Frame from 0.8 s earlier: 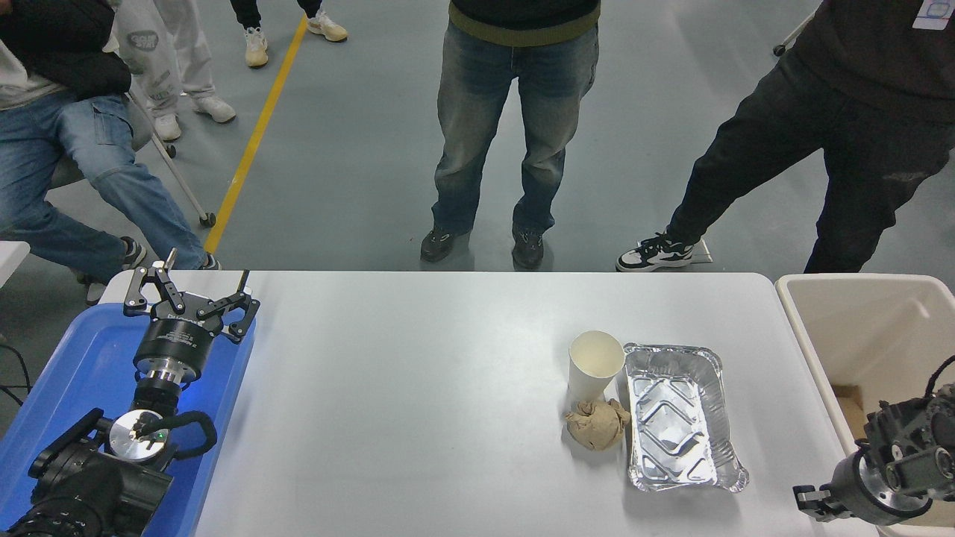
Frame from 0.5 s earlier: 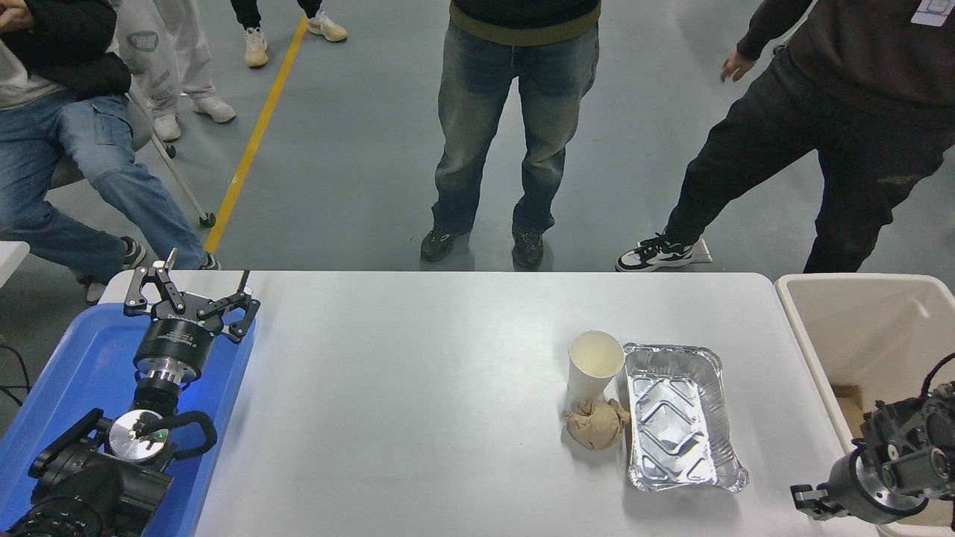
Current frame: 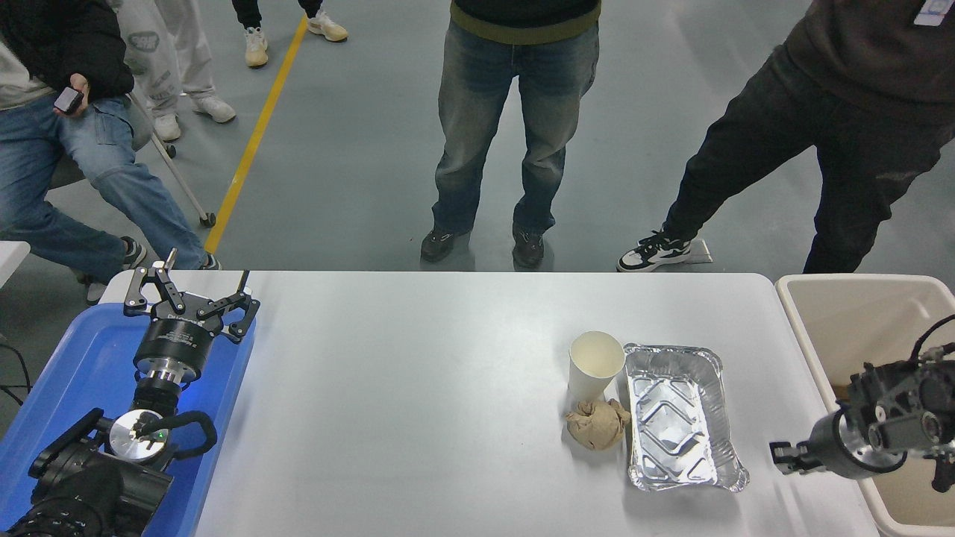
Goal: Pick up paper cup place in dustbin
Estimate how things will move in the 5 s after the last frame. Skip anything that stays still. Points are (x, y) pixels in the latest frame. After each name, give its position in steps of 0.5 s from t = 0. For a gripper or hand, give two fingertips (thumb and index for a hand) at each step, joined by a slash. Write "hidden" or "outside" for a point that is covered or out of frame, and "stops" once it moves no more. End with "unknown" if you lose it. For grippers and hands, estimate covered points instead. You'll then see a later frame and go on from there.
white paper cup: (592, 368) (592, 368) (592, 368) (592, 368) (592, 368) (592, 368) (592, 368) (590, 368) (623, 332) (659, 287) (754, 239)
human hand on the left: (75, 87)/(76, 113) (81, 88)/(92, 103) stops
robot's right gripper: (768, 467)/(834, 467) (776, 365)/(847, 370) (701, 294)/(777, 294) (651, 287)/(731, 286) (601, 286)/(667, 282) (594, 342)/(652, 338) (602, 366)/(624, 364) (614, 361)/(614, 361) (628, 340)/(628, 340) (690, 267)/(690, 267) (755, 239)/(755, 239)

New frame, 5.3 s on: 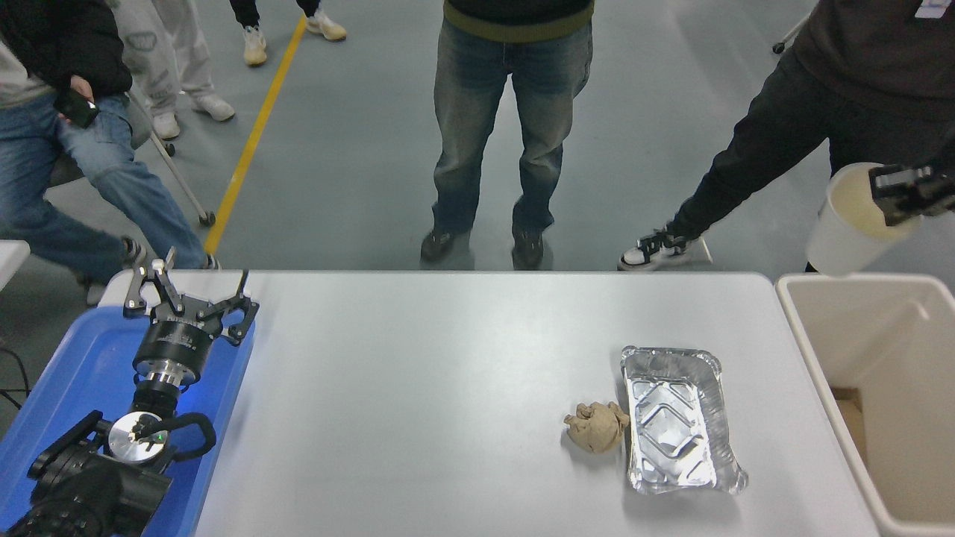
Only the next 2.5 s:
white paper cup: (857, 219) hidden (921, 379) hidden hidden hidden
robot's right gripper: (913, 214)/(913, 214) outside (954, 386)/(954, 386) (897, 400)/outside (875, 332)/(949, 352) (746, 303)/(823, 309)

